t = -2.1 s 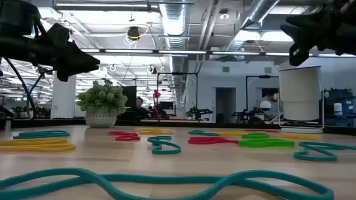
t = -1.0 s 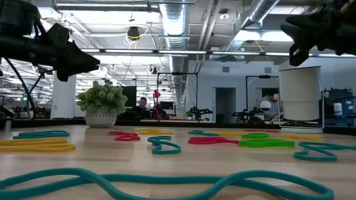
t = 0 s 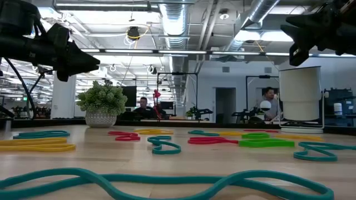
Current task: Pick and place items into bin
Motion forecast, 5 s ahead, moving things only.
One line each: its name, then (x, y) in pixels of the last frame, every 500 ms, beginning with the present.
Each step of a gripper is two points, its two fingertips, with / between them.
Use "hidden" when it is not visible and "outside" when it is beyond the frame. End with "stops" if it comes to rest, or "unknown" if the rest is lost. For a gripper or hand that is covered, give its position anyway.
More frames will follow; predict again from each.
robot's right gripper: (285, 21)/(280, 27) (285, 21)/(280, 27) (285, 21)/(280, 27) (285, 21)/(280, 27) (282, 23)/(278, 29) (284, 15)/(280, 20) (266, 53)/(264, 57) (257, 72)/(257, 74) (262, 98)/(265, 97) (254, 119)/(258, 118) (260, 121)/(265, 120)

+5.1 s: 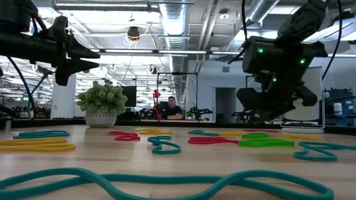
red rubber band: (261, 131) (261, 131) (261, 131) (260, 131) (250, 126) (213, 95) (200, 83) (189, 76) (185, 74) (184, 73) (182, 68)
robot's left gripper: (100, 65)/(101, 58) (100, 65)/(100, 58) (100, 65)/(100, 58) (100, 65)/(100, 58) (100, 65)/(100, 58) (100, 59)/(100, 51) (101, 6)/outside (159, 25)/(160, 20) (182, 40)/(184, 34) (183, 40)/(185, 33) (182, 43)/(184, 39)
robot's right gripper: (261, 121)/(267, 121) (267, 131)/(273, 130) (268, 131)/(274, 130) (268, 134)/(271, 134) (253, 127)/(253, 127) (210, 63)/(210, 63) (198, 56)/(198, 56) (189, 45)/(189, 45) (189, 44)/(189, 44) (185, 29)/(185, 29) (175, 34)/(175, 34)

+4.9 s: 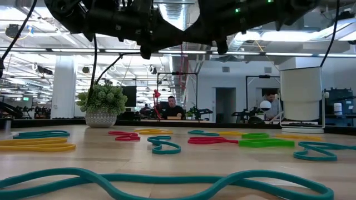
red rubber band: (183, 72) (179, 54) (175, 37) (172, 23) hidden hidden hidden hidden hidden hidden hidden
robot's left gripper: (182, 41)/(184, 35) (182, 43)/(182, 42) (183, 40)/(183, 40) outside outside outside outside outside outside (66, 28)/(62, 18) (126, 74)/(127, 72)
robot's right gripper: (178, 36)/(178, 36) (175, 34)/(175, 34) (189, 32)/(190, 33) (224, 59)/(226, 59) (228, 58)/(231, 58) (226, 60)/(229, 60) (226, 63)/(228, 63) stops

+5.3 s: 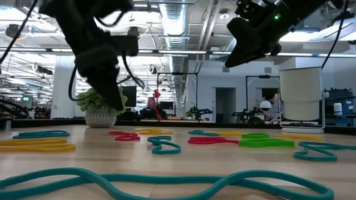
red rubber band: (125, 136) (125, 136) (125, 136) (125, 136) (117, 122) (98, 86) hidden hidden hidden hidden hidden
robot's left gripper: (123, 112)/(123, 112) (129, 125)/(129, 126) (126, 134)/(125, 135) (123, 140)/(123, 141) (117, 127)/(117, 127) (95, 49)/(95, 49) outside outside outside outside outside

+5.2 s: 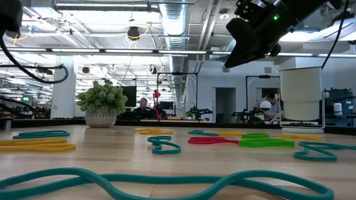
robot's left gripper: outside outside outside (87, 0)/outside (112, 22)/(113, 20) (116, 32)/(118, 32) (112, 44)/(114, 44) (112, 44)/(114, 44) (112, 44)/(114, 44) (109, 49)/(111, 48) (110, 48)/(111, 48)
robot's right gripper: (226, 66)/(228, 66) (226, 66)/(228, 66) (225, 69)/(227, 69) (230, 69)/(229, 72) (248, 66)/(245, 69) (249, 82)/(248, 85) outside outside outside outside outside

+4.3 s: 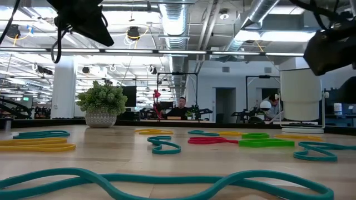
red rubber band: hidden hidden hidden (209, 60) (156, 60) (151, 61) (150, 62) (148, 64) (143, 71) (139, 78) hidden
robot's left gripper: (111, 46)/(113, 46) (109, 49)/(111, 48) (109, 47)/(110, 47) (120, 32)/(121, 31) (124, 12)/(124, 11) (139, 19)/(139, 18) (143, 22)/(144, 20) (145, 28)/(148, 26) (147, 34)/(149, 31) (144, 40)/(145, 40) (112, 33)/(112, 33)
robot's right gripper: outside outside outside (199, 35)/(199, 35) (154, 23)/(154, 23) (150, 23)/(150, 23) (150, 22)/(150, 22) (150, 22)/(150, 22) (150, 22)/(150, 23) (147, 20)/(150, 23) (165, 34)/(168, 38)

